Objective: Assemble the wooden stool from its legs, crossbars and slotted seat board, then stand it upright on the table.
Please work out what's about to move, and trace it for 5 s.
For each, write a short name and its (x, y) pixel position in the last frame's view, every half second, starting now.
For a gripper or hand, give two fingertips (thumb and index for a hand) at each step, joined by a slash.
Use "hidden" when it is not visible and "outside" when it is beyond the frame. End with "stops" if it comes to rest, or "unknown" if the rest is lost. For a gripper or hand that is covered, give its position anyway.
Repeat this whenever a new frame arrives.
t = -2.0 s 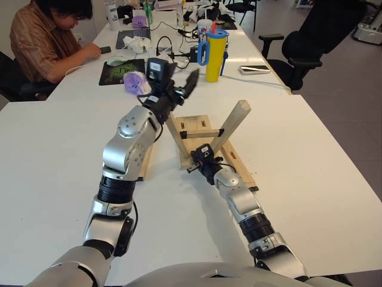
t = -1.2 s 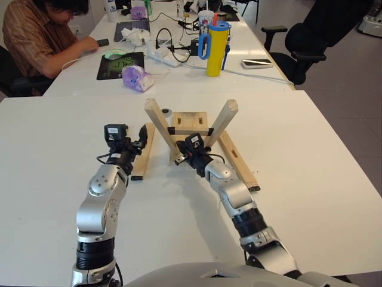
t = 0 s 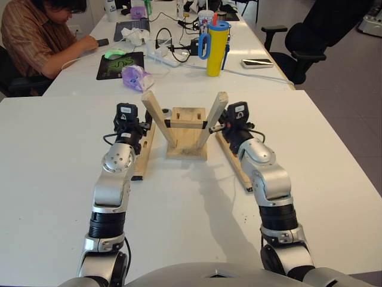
slotted wooden seat board: (187, 133) (185, 135) (181, 142) (176, 154) (178, 157) (180, 160) (181, 162) stops
wooden stool leg: (159, 120) (154, 119) (144, 117) (131, 115) (135, 117) (166, 115) (198, 113) (215, 110) stops
wooden stool leg: (213, 120) (205, 125) (188, 135) (153, 153) (146, 153) (153, 136) (160, 119) (166, 109) stops
short wooden crossbar with black ends: (186, 124) (180, 126) (166, 129) (143, 133) (142, 133) (160, 126) (179, 119) (190, 114) stops
wooden stool leg: (143, 151) (143, 151) (141, 151) (133, 150) (131, 150) (131, 151) (131, 151) (133, 149) stops
short wooden crossbar with black ends: hidden hidden (124, 139) (124, 139) (121, 140) (121, 140) (122, 141) (124, 139) (123, 139) (120, 115) (116, 76)
left gripper: (128, 111)/(149, 109) (133, 134)/(149, 141) (140, 168)/(149, 186) (165, 199)/(170, 217) (162, 187)/(169, 204) (157, 172)/(166, 187) (151, 158)/(163, 170) (120, 132)/(138, 140) (103, 128)/(120, 134) (106, 110)/(122, 117) (103, 75)/(119, 82)
right gripper: (217, 113)/(226, 108) (203, 121)/(210, 116) (182, 120)/(188, 116) (162, 140)/(165, 133) (190, 137)/(196, 134) (185, 152)/(190, 148) (180, 167)/(184, 161) (178, 160)/(182, 154) (176, 151)/(183, 142) (177, 142)/(187, 132) (180, 130)/(192, 121)
hand on the left: (94, 39)/(98, 44) (95, 40)/(99, 45) (95, 40)/(99, 45) (94, 40)/(98, 45) (91, 41)/(95, 46) (87, 41)/(91, 46) (84, 41)/(87, 47) (73, 52)/(76, 59) (48, 67)/(51, 74) (51, 63)/(54, 69) (68, 49)/(72, 54)

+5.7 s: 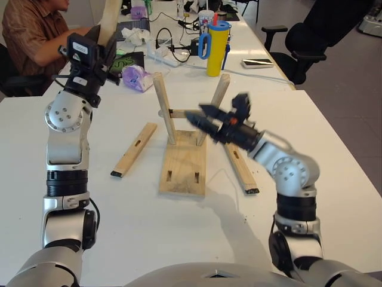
short wooden crossbar with black ends: (109, 21) (179, 56) (207, 73) (207, 78) (235, 115) (250, 140) (247, 141) (246, 145) stops
left gripper: (100, 25)/(116, 32) (169, 59)/(180, 69) (197, 74)/(207, 85) (198, 77)/(209, 89) (183, 80)/(199, 93) (173, 82)/(193, 96) (174, 84)/(193, 97) (171, 83)/(191, 96) stops
right gripper: (184, 113)/(199, 105) (207, 58)/(218, 57) (217, 40)/(227, 40) (220, 46)/(229, 44) (245, 91)/(253, 87) (258, 121)/(265, 118) (254, 124)/(262, 121) (250, 129)/(258, 125) (247, 122)/(257, 119) (244, 113)/(257, 111) (242, 104)/(258, 103)
hand on the left: (91, 29)/(97, 32) (83, 34)/(87, 40) (64, 44)/(67, 51) (37, 56)/(40, 64) (35, 56)/(36, 64) (46, 44)/(49, 51) (49, 36)/(54, 44) (48, 33)/(52, 40) (49, 36)/(53, 43) (50, 41)/(54, 48) (52, 47)/(55, 53)
hand on the right: outside outside outside (77, 39)/(78, 47) (78, 38)/(79, 46) (84, 25)/(87, 31) (92, 13)/(98, 18) (100, 14)/(106, 17) (102, 16)/(108, 19) (102, 17)/(108, 21) (102, 19)/(108, 22)

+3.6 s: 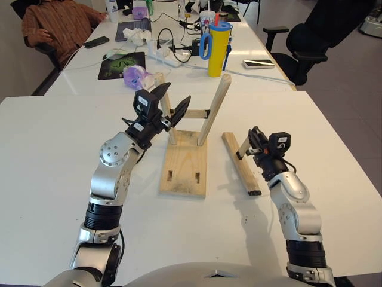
slotted wooden seat board: (183, 162) (183, 162) (183, 162) (183, 162) (183, 162) (183, 162) (187, 156) stops
wooden stool leg: (214, 110) (214, 110) (214, 110) (214, 110) (214, 110) (214, 110) (215, 105) stops
wooden stool leg: (165, 108) (165, 108) (165, 108) (165, 108) (165, 108) (165, 108) (169, 103) stops
short wooden crossbar with black ends: (189, 114) (189, 114) (189, 114) (189, 114) (189, 114) (189, 114) (192, 108) stops
wooden stool leg: (241, 163) (241, 163) (241, 163) (241, 163) (241, 163) (241, 163) (241, 163) (249, 130) (234, 100) (199, 100) (190, 125)
short wooden crossbar with black ends: (245, 145) (245, 145) (244, 145) (243, 145) (243, 144) (243, 144) (243, 144) (262, 113) (262, 83) (237, 78) (226, 97)
left gripper: (171, 83)/(190, 95) (170, 82)/(190, 95) (170, 82)/(190, 94) (169, 82)/(190, 94) (171, 114)/(189, 128) (173, 180)/(177, 202) (175, 169)/(180, 187) (170, 137)/(182, 153) (171, 113)/(184, 125) (175, 108)/(184, 115) (177, 112)/(183, 117)
right gripper: (249, 130)/(257, 126) (247, 121)/(257, 118) (244, 111)/(257, 109) (241, 102)/(258, 101) (273, 66)/(294, 62) (258, 155)/(269, 151) (237, 167)/(250, 160) (243, 139)/(258, 136) (231, 116)/(244, 115) (204, 121)/(213, 118) (202, 145)/(210, 138)
hand on the left: (48, 32)/(52, 39) (49, 37)/(53, 44) (51, 42)/(54, 49) (52, 48)/(55, 54) (63, 44)/(64, 50) (61, 37)/(66, 42) (71, 30)/(77, 38) (60, 17)/(65, 23) (58, 16)/(63, 22) (62, 25)/(66, 31) (59, 25)/(62, 30)
hand on the right: (101, 15)/(107, 17) (102, 16)/(108, 19) (102, 18)/(108, 21) (102, 19)/(108, 23) (101, 17)/(108, 20) (100, 17)/(106, 22) (102, 17)/(109, 20) (101, 17)/(108, 20) (101, 17)/(108, 20) (91, 24)/(96, 29) (73, 33)/(73, 40)

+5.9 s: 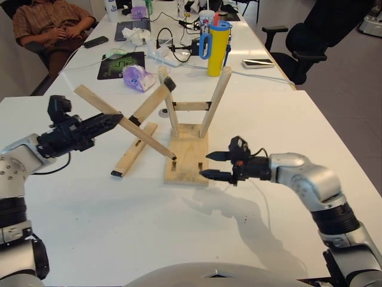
slotted wooden seat board: (187, 154) (190, 151) (192, 150) (192, 150) (192, 149) (190, 148) (189, 148) (184, 148) stops
wooden stool leg: (125, 122) (132, 123) (140, 127) (154, 135) (159, 134) (160, 138) (157, 141) (150, 138) (145, 134) stops
wooden stool leg: (134, 149) (134, 149) (134, 149) (134, 149) (134, 149) (134, 149) (134, 149) (134, 149) (132, 148) (108, 51) (190, 28)
short wooden crossbar with black ends: (153, 102) (158, 105) (166, 111) (182, 126) (189, 133) (191, 140) (188, 143) (180, 142) (175, 140) stops
left gripper: (118, 113)/(123, 116) (126, 113)/(131, 118) (136, 116)/(140, 123) (152, 125)/(157, 133) (156, 125)/(162, 140) (156, 138)/(160, 156) (131, 143)/(143, 157) (116, 153)/(132, 162) (118, 157)/(131, 162) (91, 76)/(111, 80) (163, 46)/(190, 53)
right gripper: (199, 173)/(205, 156) (200, 177)/(205, 158) (201, 180)/(205, 160) (202, 182)/(205, 162) (199, 184)/(202, 163) (197, 184)/(200, 164) (192, 184)/(198, 165) (184, 183)/(191, 164) (179, 180)/(187, 162) (198, 173)/(208, 158) (234, 135)/(236, 122)
hand on the left: (63, 29)/(67, 35) (59, 27)/(64, 33) (57, 24)/(61, 30) (56, 24)/(61, 30) (56, 25)/(60, 33) (53, 26)/(58, 33) (54, 26)/(58, 33) (53, 27)/(57, 33) (53, 26)/(57, 32) (52, 25)/(57, 30) outside
hand on the right: (68, 28)/(67, 35) (65, 26)/(64, 33) (62, 24)/(61, 30) (60, 23)/(59, 29) (60, 24)/(60, 31) (59, 26)/(58, 32) (59, 26)/(58, 32) (59, 27)/(57, 33) (61, 27)/(60, 33) (64, 27)/(61, 33) (59, 20)/(58, 26)

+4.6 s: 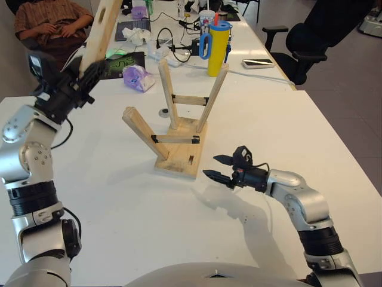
wooden stool leg: (212, 98) (212, 98) (212, 98) (212, 98) (212, 98) (212, 98) (212, 98) (212, 98) (209, 98) (204, 97) (202, 96)
wooden stool leg: (168, 94) (168, 94) (168, 94) (168, 94) (168, 94) (168, 94) (168, 94) (168, 94) (165, 95) (161, 95) (158, 94)
short wooden crossbar with black ends: (190, 100) (190, 100) (190, 100) (190, 100) (190, 100) (190, 100) (190, 100) (190, 100) (187, 100) (182, 100) (180, 99)
wooden stool leg: (101, 27) (212, 29) (254, 109) (252, 118) (250, 125) (249, 127) (237, 131) (218, 134) (211, 134) (204, 134) (201, 135)
left gripper: (84, 56)/(106, 60) (183, 43)/(211, 51) (201, 126)/(214, 141) (200, 132)/(212, 149) (198, 139)/(208, 158) (189, 150)/(199, 168) (182, 160)/(191, 178) (178, 167)/(186, 185) (179, 166)/(187, 184) (180, 165)/(188, 182) (181, 162)/(190, 179)
right gripper: (203, 171)/(213, 157) (242, 126)/(242, 114) (282, 98)/(259, 94) (280, 104)/(263, 100) (276, 111)/(266, 106) (263, 117)/(261, 111) (243, 124)/(246, 116) (219, 128)/(222, 117) (209, 133)/(211, 119) (200, 136)/(201, 121) (196, 138)/(197, 123)
hand on the right: (64, 27)/(61, 33) (58, 19)/(57, 24) (87, 23)/(87, 32) outside outside outside outside outside (92, 22)/(97, 28) (88, 25)/(93, 30) (87, 25)/(93, 30)

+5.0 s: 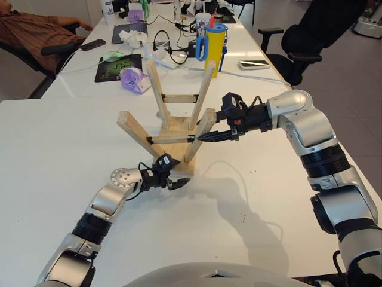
slotted wooden seat board: (176, 145) (168, 145) (167, 145) (166, 146) (165, 146) (166, 145) (167, 143) (172, 140) (183, 140) (185, 141) (185, 142)
wooden stool leg: (202, 96) (193, 96) (192, 96) (190, 98) (190, 99) (191, 97) (193, 94) (197, 91) (208, 90) (213, 93) (213, 94)
wooden stool leg: (158, 94) (149, 95) (148, 95) (147, 97) (148, 98) (149, 96) (150, 93) (153, 91) (165, 91) (170, 90) (171, 91)
short wooden crossbar with black ends: (180, 99) (171, 100) (170, 100) (168, 101) (168, 102) (170, 100) (172, 97) (175, 95) (186, 94) (191, 95) (192, 96)
wooden stool leg: (140, 136) (131, 136) (130, 136) (128, 136) (128, 136) (129, 135) (130, 132) (136, 130) (148, 129) (151, 128) (152, 128)
wooden stool leg: (201, 135) (190, 134) (189, 134) (187, 134) (187, 135) (188, 133) (189, 131) (195, 127) (207, 125) (210, 129) (210, 130)
short wooden crossbar with black ends: (171, 139) (161, 139) (160, 139) (158, 139) (158, 139) (159, 138) (160, 136) (166, 133) (177, 131) (180, 133) (181, 133)
left gripper: (181, 162)/(190, 179) (173, 157)/(186, 172) (141, 42)/(173, 72) (126, 12)/(166, 41) (145, 61)/(173, 85) (168, 140)/(181, 158) (166, 165)/(177, 178) (161, 162)/(175, 172) (168, 159)/(182, 170) (170, 156)/(185, 166) (172, 154)/(187, 166)
right gripper: (196, 138)/(197, 123) (186, 136)/(188, 120) (184, 136)/(186, 121) (182, 135)/(185, 121) (182, 135)/(185, 121) (182, 135)/(185, 121) (184, 134)/(187, 119) (191, 128)/(195, 115) (206, 126)/(210, 113) (215, 129)/(220, 115) (198, 98)/(206, 90)
hand on the right: (87, 25)/(93, 30) (84, 24)/(89, 30) (85, 23)/(91, 29) (83, 29)/(88, 34) (81, 33)/(86, 38) (84, 31)/(90, 36) (89, 25)/(95, 30) (91, 21)/(96, 26) (86, 21)/(92, 26) (88, 20)/(93, 25) (89, 22)/(95, 27)

